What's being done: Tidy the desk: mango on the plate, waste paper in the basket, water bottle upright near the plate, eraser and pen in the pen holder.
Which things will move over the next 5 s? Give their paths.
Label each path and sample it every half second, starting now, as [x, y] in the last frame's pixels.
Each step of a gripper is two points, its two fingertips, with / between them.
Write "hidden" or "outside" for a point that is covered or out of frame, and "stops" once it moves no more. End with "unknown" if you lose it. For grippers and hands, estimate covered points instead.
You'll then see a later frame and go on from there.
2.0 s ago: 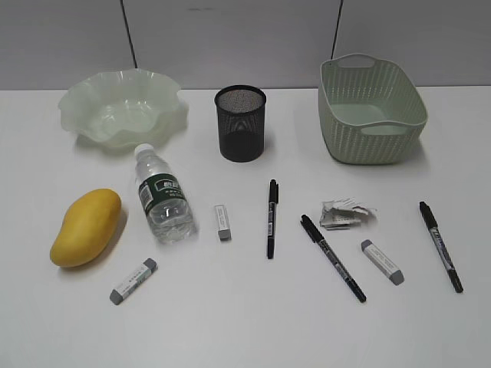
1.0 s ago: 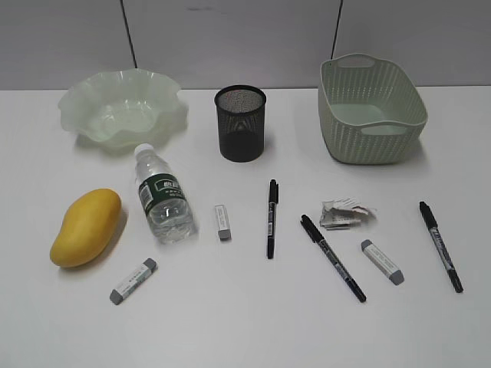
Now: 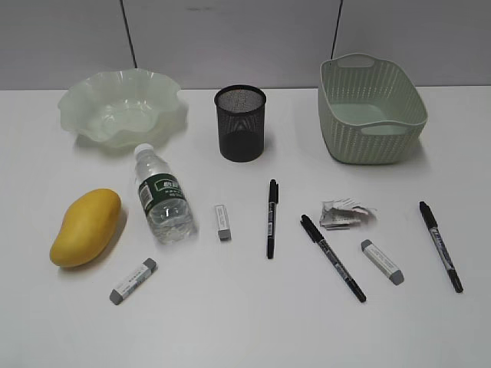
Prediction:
yellow mango: [86, 228] [86, 228] [86, 228] [86, 228] [86, 229] [85, 231] [83, 235] [53, 161] [59, 69] [109, 63] [116, 97]
robot's left gripper: outside outside outside [50, 198]/[97, 203] [68, 203]/[112, 209] [69, 217]/[113, 223] [70, 219]/[112, 224] [27, 176]/[75, 182] [38, 46]/[82, 46] [90, 47]/[126, 47] [97, 82]/[132, 82]

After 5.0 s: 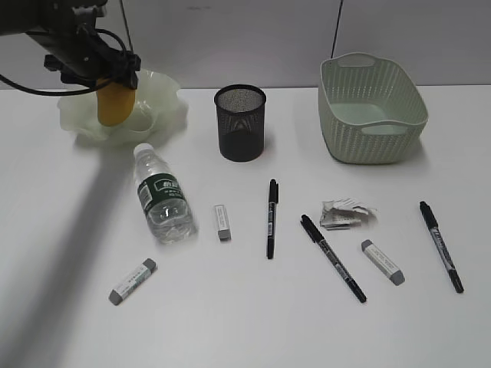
yellow mango: [116, 97] [111, 114] [117, 117] [123, 119] stops
robot's left gripper: [97, 82]/[132, 82] [94, 102]/[129, 102] [98, 108]/[132, 108] [97, 106]/[134, 105] [79, 81]/[119, 81] [49, 49]/[89, 48] outside/[27, 23] outside outside stops

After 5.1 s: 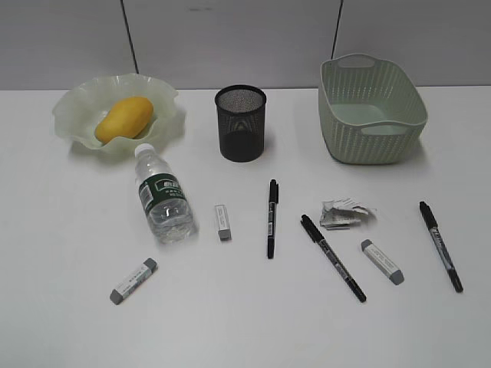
robot's right gripper: outside outside outside outside outside outside outside outside [432, 158]/outside [323, 154]/[370, 160] [310, 191]/[351, 196]

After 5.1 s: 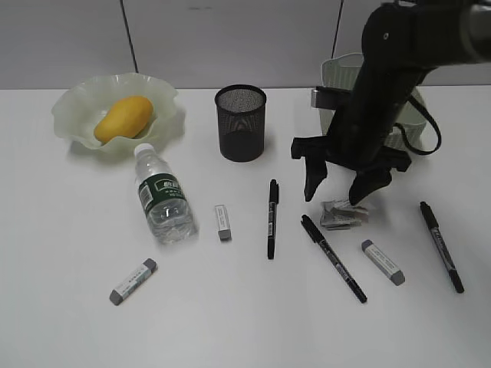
crumpled waste paper: [346, 214] [348, 216] [351, 222] [355, 227] [374, 153] [396, 59] [402, 72] hidden hidden hidden hidden
robot's right gripper: [308, 195]/[348, 199] [309, 207]/[343, 210] [323, 211]/[334, 212] [333, 219]/[334, 219] [334, 156]/[335, 156] [378, 47]/[379, 47] [385, 60]/[395, 61] [377, 62]/[417, 64] [441, 24]/[477, 23] outside outside

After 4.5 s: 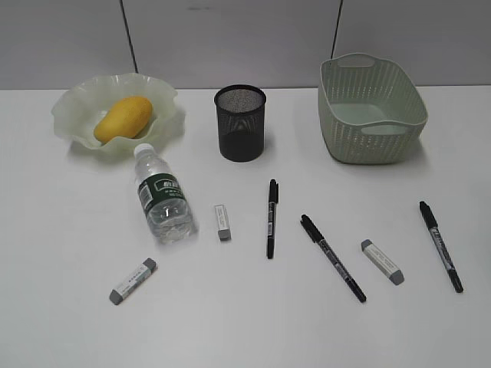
robot's left gripper: outside outside outside outside outside outside outside outside outside outside outside/[17, 176]

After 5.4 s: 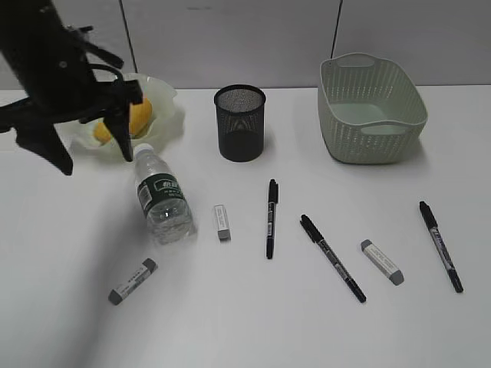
clear water bottle with green label: [162, 195] [162, 195] [162, 195] [162, 195] [168, 192] [159, 194] [157, 195] [141, 186] [125, 150] [101, 116] [74, 95]
robot's left gripper: [68, 167]/[121, 155] [111, 169]/[156, 155] [128, 175]/[168, 157] [129, 191]/[171, 174] [146, 201]/[188, 187] [143, 202]/[176, 192] [143, 204]/[176, 197] [127, 192]/[163, 192] [120, 162]/[159, 166] [90, 113]/[129, 112] [56, 100]/[92, 102]

